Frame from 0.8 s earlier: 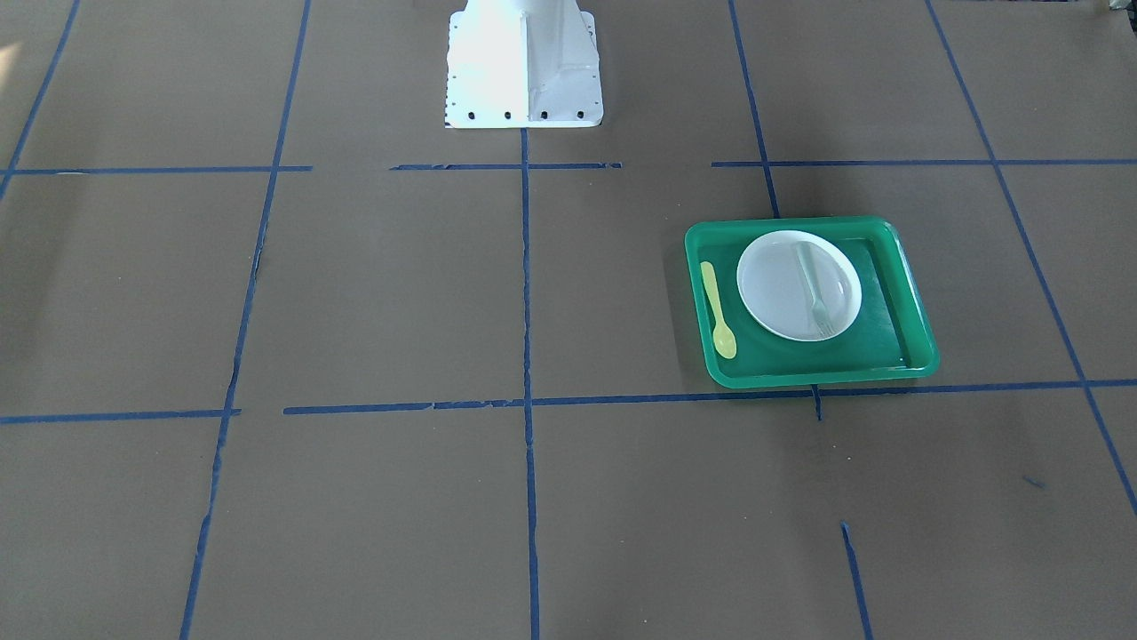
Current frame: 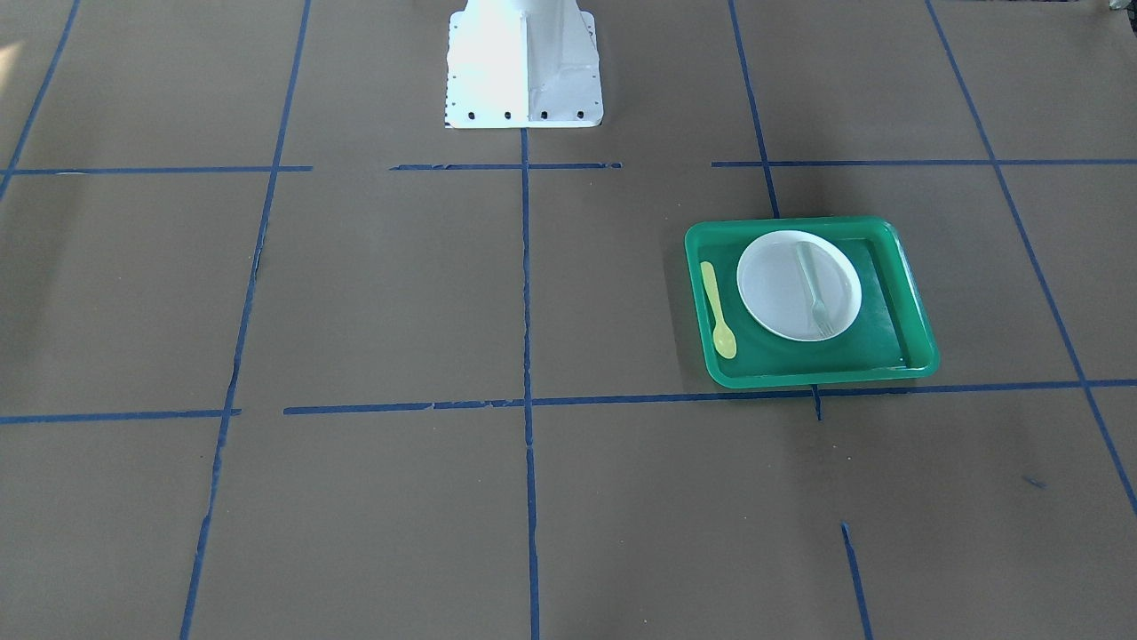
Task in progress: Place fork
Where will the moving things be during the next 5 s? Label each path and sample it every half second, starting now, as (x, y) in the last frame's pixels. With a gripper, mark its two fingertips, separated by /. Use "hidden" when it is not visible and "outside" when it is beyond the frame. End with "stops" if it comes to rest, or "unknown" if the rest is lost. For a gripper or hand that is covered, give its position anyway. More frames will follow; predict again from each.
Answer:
pale green plastic fork: (812, 284) (812, 284) (812, 284) (812, 284) (812, 284) (812, 284) (814, 284) (817, 284) (819, 284) (868, 297) (880, 300)
black robot gripper: outside outside (922, 284)/(984, 286) (889, 285)/(947, 286) (844, 285)/(897, 285) (800, 286)/(848, 285) (792, 285)/(828, 282) (801, 282)/(822, 279) (807, 281)/(819, 277) (854, 288)/(867, 283) (896, 284)/(924, 280)

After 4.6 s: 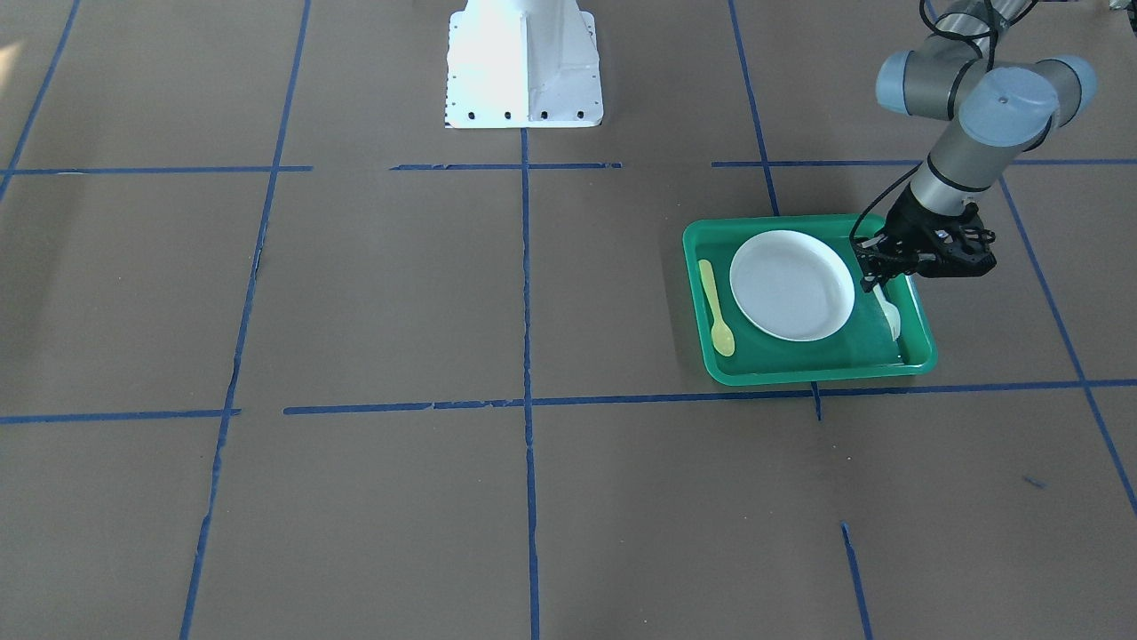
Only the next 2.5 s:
black robot gripper: (869, 290)/(881, 284) (906, 282)/(939, 279) (943, 274)/(997, 273) (963, 270)/(1027, 270) outside outside

